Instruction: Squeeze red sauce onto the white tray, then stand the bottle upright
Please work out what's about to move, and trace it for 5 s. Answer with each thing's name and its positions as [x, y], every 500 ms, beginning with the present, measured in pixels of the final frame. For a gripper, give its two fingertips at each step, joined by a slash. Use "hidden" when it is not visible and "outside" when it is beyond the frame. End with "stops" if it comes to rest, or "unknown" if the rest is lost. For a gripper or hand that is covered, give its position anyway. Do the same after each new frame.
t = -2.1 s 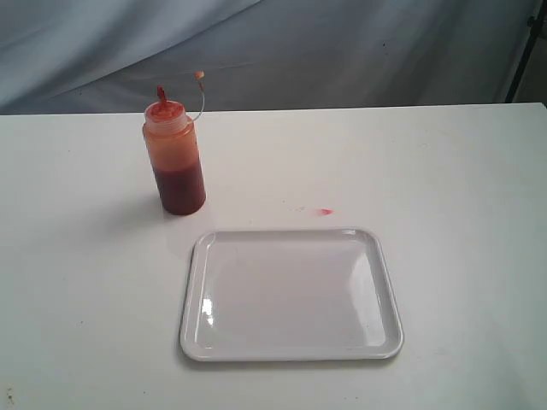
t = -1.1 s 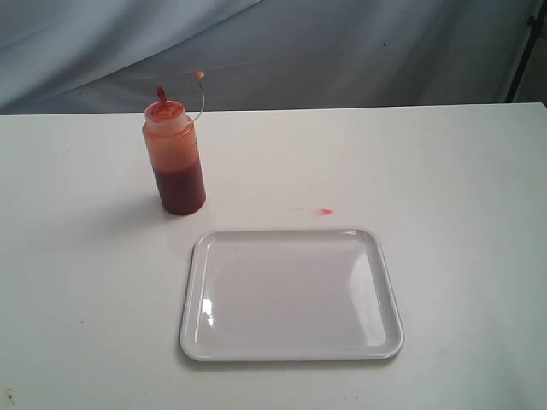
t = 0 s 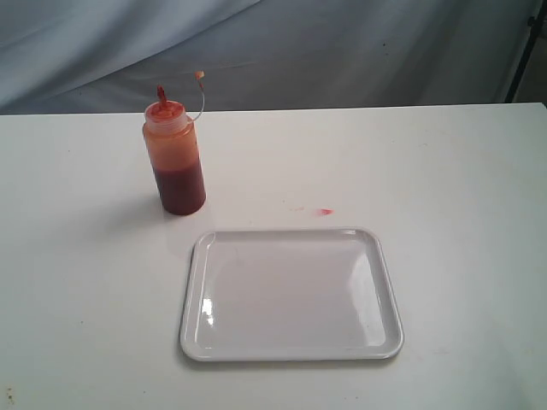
robot's left gripper: outside outside outside outside outside outside [4, 57]/[5, 57] outside/[27, 62] outside/[59, 57] [42, 142]/[117, 151] [102, 167]/[164, 179]

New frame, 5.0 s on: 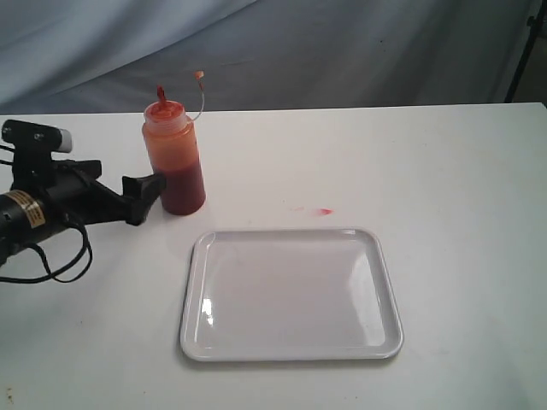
robot's left gripper: [102, 167]/[164, 179] [121, 183]/[178, 204] [122, 180]/[178, 201] [125, 180]/[179, 204] [129, 181]/[183, 208] [138, 186]/[189, 212] [141, 182]/[191, 209] [142, 172]/[193, 199] [157, 178]/[204, 201] [162, 164]/[208, 187] [167, 167]/[212, 190]

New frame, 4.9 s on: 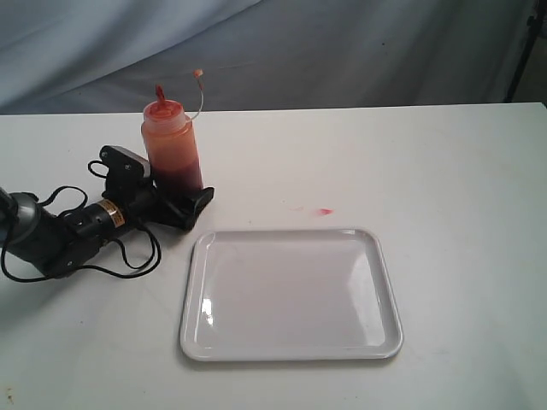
red sauce squeeze bottle: [173, 156] [171, 155] [169, 154] [169, 154] [158, 132] [131, 96] [128, 92] [99, 89] [145, 126] [151, 127] [157, 128]
robot's left gripper: [166, 168]/[212, 191] [166, 167]/[212, 190] [175, 172]/[205, 188] [175, 172]/[205, 188] [166, 157]/[197, 178] [162, 136]/[191, 174] [126, 115]/[169, 168] [64, 97]/[112, 157] [103, 108]/[130, 176] [97, 87]/[118, 152] [103, 83]/[114, 151]
robot's right gripper: outside outside outside outside outside outside outside outside outside outside [448, 88]/[448, 88]

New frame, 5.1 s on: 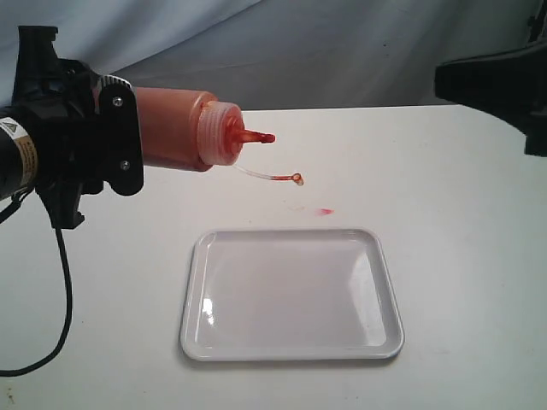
red sauce squeeze bottle: [158, 128] [146, 126] [161, 155] [162, 156] [163, 159] [172, 177] [182, 190] stops
robot's left gripper: [100, 81]/[110, 149] [73, 70]/[81, 139] [110, 85]/[99, 149] [104, 79]/[90, 143] [106, 79]/[92, 143] [116, 93]/[97, 154] [134, 118]/[105, 171] [145, 119]/[114, 171] stops
robot's right gripper: [439, 81]/[439, 81] [321, 110]/[360, 74] [262, 139]/[302, 92] [244, 165]/[281, 114] [215, 215]/[255, 133] [225, 229]/[259, 153] [224, 234]/[257, 157] [195, 237]/[229, 167] [191, 254]/[221, 182] [198, 251]/[226, 179] [189, 238]/[216, 167]

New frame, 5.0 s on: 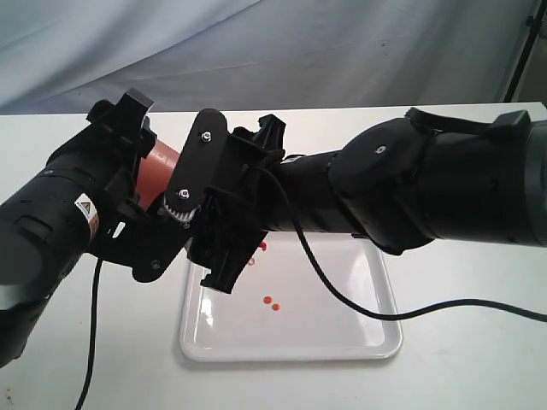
red sauce squeeze bottle: [185, 191] [185, 186] [185, 186] [185, 181] [182, 181] [179, 181] [176, 180] [176, 173] [175, 167] stops
robot's left gripper: [142, 118]/[110, 171] [142, 118]/[111, 170] [142, 117]/[111, 170] [139, 115]/[110, 168] [132, 111]/[103, 165] [136, 115]/[107, 169] [129, 110]/[101, 166] [128, 98]/[105, 158] [124, 95]/[101, 155] stops
robot's right gripper: [189, 237]/[216, 167] [189, 226]/[224, 165] [191, 223]/[221, 171] [187, 218]/[235, 150] [186, 202]/[243, 128] [180, 243]/[225, 163] [182, 238]/[225, 158] [175, 200]/[230, 117] [187, 214]/[236, 128] [191, 231]/[234, 147] [193, 227]/[235, 145]

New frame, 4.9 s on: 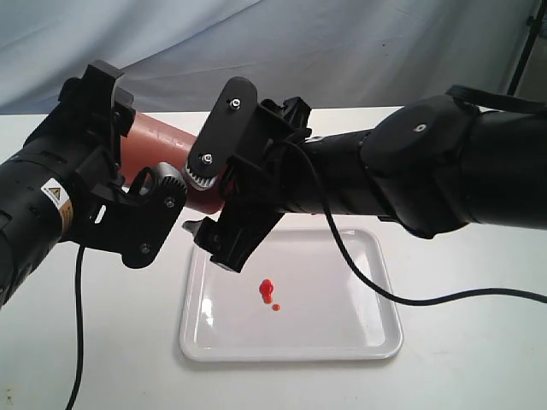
robot's left gripper: [124, 95]/[101, 155] [124, 95]/[101, 155] [124, 95]/[102, 155] [124, 95]/[102, 156] [124, 95]/[102, 156] [127, 97]/[105, 157] [130, 96]/[107, 156] [129, 97]/[107, 157] [139, 103]/[115, 162] [137, 101]/[113, 160] [140, 106]/[116, 164]
robot's right gripper: [195, 226]/[237, 143] [201, 229]/[241, 150] [202, 209]/[233, 154] [200, 212]/[229, 160] [201, 211]/[230, 159] [197, 221]/[234, 150] [202, 210]/[230, 156] [201, 211]/[230, 157] [190, 212]/[226, 150] [190, 207]/[225, 152] [176, 210]/[227, 130]

